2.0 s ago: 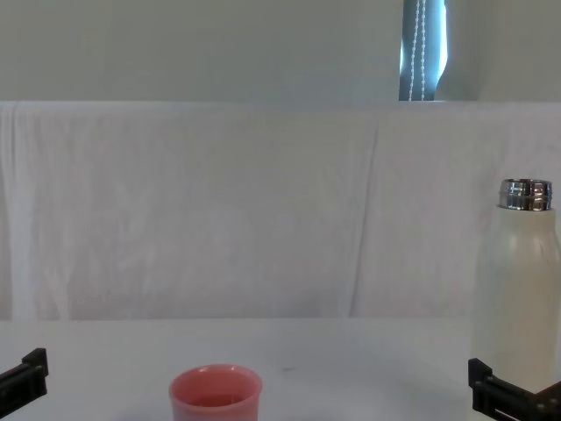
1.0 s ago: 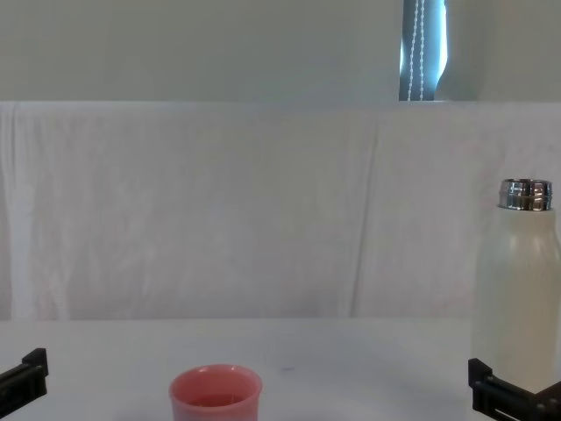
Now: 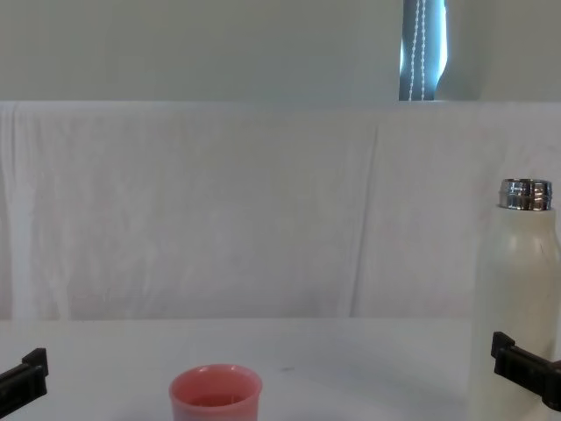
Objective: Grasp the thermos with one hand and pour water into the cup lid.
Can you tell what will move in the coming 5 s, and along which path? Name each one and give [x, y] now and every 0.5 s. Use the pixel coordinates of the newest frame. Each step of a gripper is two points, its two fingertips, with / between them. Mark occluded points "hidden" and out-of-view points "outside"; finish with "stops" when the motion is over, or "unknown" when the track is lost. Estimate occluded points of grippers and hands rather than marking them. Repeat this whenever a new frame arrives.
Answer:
cream thermos with steel neck: [516, 311] [516, 311] [515, 310] [516, 310] [518, 304] [520, 297] [518, 279] [510, 245] [485, 235] [465, 241] [461, 243]
robot's right gripper: [498, 326]/outside [489, 317]/outside [479, 308]/[556, 307] [474, 300]/[548, 299] [472, 298]/[545, 297] [474, 298]/[544, 297] [474, 255]/[545, 248] [460, 241]/[529, 215] [437, 246]/[500, 202] [419, 258]/[475, 204] [419, 258]/[475, 203]

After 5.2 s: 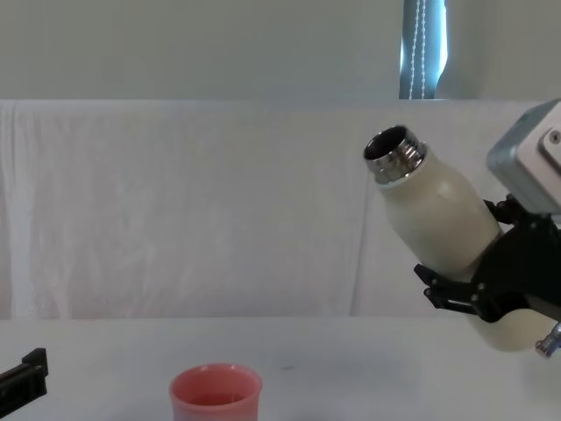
cream thermos with steel neck: [459, 244] [422, 248] [371, 274] [340, 300] [333, 308] [336, 310] [343, 317] [348, 321] [351, 320] [349, 317] [348, 314]
robot's right gripper: [414, 262]/[468, 204] [383, 274]/[427, 207] [338, 309]/[372, 233] [325, 344]/[344, 263] [316, 352]/[325, 269] [326, 349]/[333, 269] [329, 355]/[332, 275] [335, 362]/[336, 282] [337, 359]/[337, 280] [339, 352]/[339, 273] [336, 349]/[335, 269]

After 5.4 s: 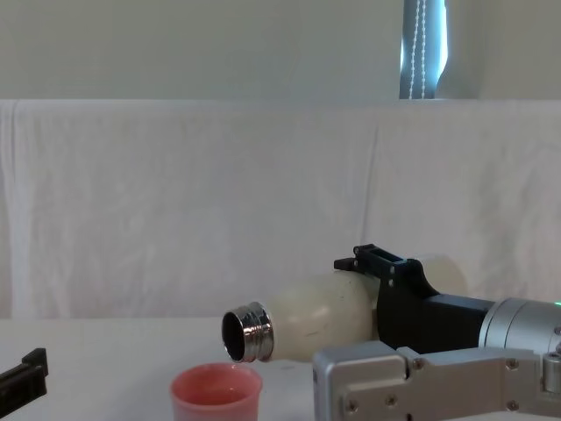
cream thermos with steel neck: [347, 312] [347, 309] [348, 306] [347, 302] [346, 298] [346, 295] [344, 289] [342, 284] [346, 276] [372, 258] [400, 247]
robot's right gripper: [334, 352]/[332, 271] [335, 350]/[332, 270] [336, 345]/[333, 266] [334, 341]/[333, 261] [334, 337]/[331, 258] [335, 335]/[332, 256] [335, 333]/[333, 254] [334, 328]/[334, 249] [324, 317]/[340, 237] [331, 289]/[366, 217] [357, 263]/[407, 206]

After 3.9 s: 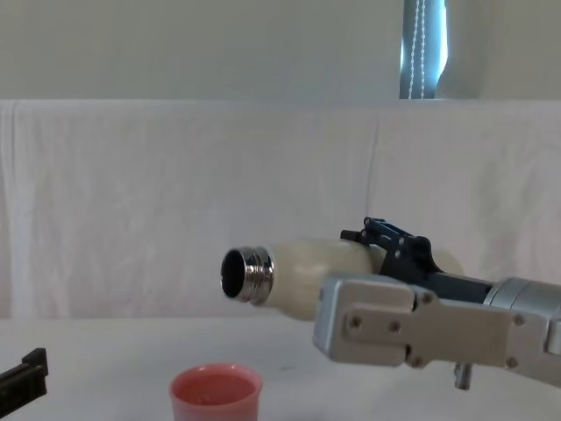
cream thermos with steel neck: [341, 280] [367, 262] [393, 244] [431, 258] [470, 275] [506, 291] [520, 290] [522, 302] [518, 306] stops
robot's right gripper: [325, 320]/[338, 240] [328, 294]/[360, 220] [352, 265]/[401, 206] [378, 256]/[435, 210] [420, 276]/[485, 245] [461, 274]/[531, 264] [476, 275]/[546, 271] [476, 291]/[546, 285] [472, 297]/[542, 290] [472, 301]/[542, 292] [472, 302]/[541, 294]

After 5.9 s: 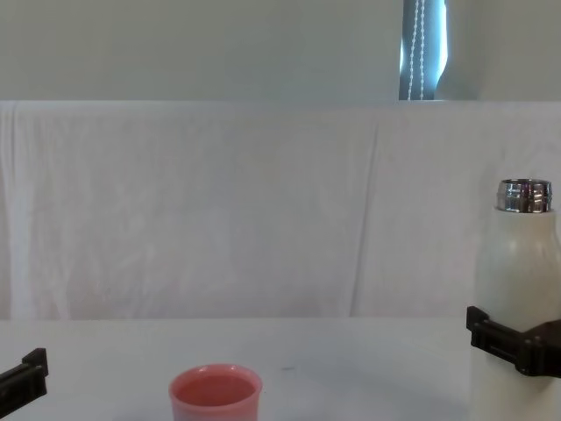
robot's right gripper: [470, 302]/[543, 293] [475, 304]/[549, 294] [486, 309]/[559, 300] [496, 323]/outside [500, 347]/outside [486, 372]/outside [460, 384]/[540, 361] [435, 382]/[514, 358] stops

